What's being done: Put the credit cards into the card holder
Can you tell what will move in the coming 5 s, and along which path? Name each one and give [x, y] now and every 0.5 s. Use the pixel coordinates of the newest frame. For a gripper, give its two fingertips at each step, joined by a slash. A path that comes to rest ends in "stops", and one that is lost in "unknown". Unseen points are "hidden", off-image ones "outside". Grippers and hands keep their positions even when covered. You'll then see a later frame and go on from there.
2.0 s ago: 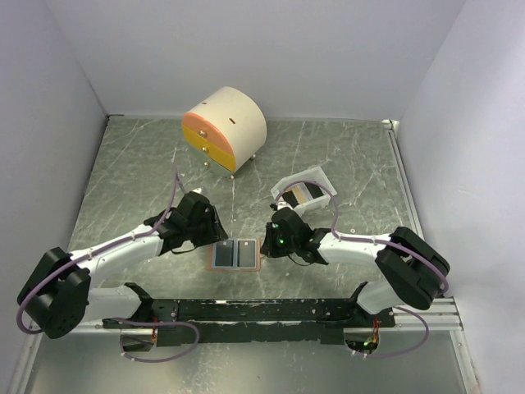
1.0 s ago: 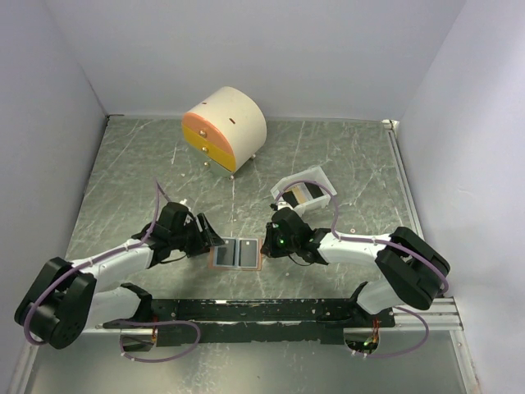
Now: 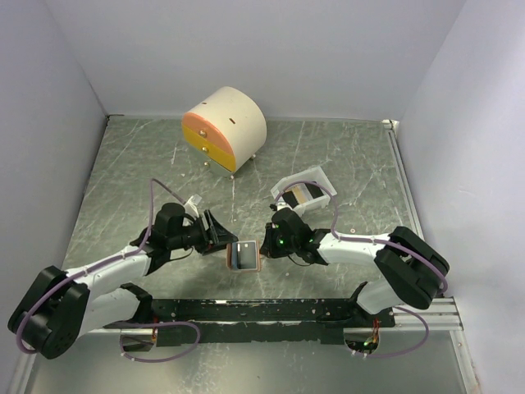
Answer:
robot's left gripper: [229, 246]/[237, 239] [236, 248]/[241, 244] [238, 248]/[246, 243] [237, 245]/[246, 242] [239, 244]/[243, 243] [239, 244]/[243, 243] [236, 243]/[236, 243] [239, 247]/[239, 247] [245, 255]/[245, 255] stops
robot's right gripper: [261, 251]/[262, 251] [258, 251]/[261, 251] [261, 247]/[266, 246] [261, 242]/[266, 242] [277, 241]/[282, 240] [274, 249]/[278, 249] [271, 248]/[275, 248] [271, 249]/[274, 249] [269, 251]/[272, 251] [269, 247]/[272, 247] [262, 247]/[265, 247]

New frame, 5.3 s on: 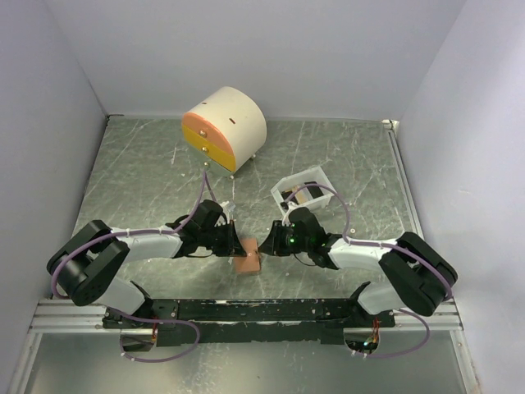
robot's right gripper: [259, 249]/[262, 249] [257, 252]/[260, 252] [256, 252]/[259, 252] [255, 252]/[258, 251] [254, 252]/[257, 251] [253, 253]/[256, 253] [251, 253]/[255, 253] [251, 251]/[254, 251] [251, 249]/[254, 249] [248, 250]/[251, 249] [247, 252]/[249, 251]

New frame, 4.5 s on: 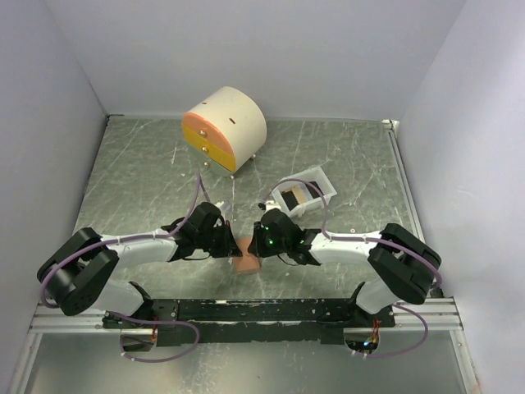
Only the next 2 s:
robot's left gripper: [241, 254]/[241, 254] [241, 254]/[241, 254] [241, 254]/[241, 254] [235, 244]/[239, 243] [212, 212]/[235, 212]
robot's right gripper: [249, 250]/[251, 249] [247, 252]/[250, 251] [247, 253]/[249, 252] [249, 251]/[252, 250] [247, 224]/[276, 217]

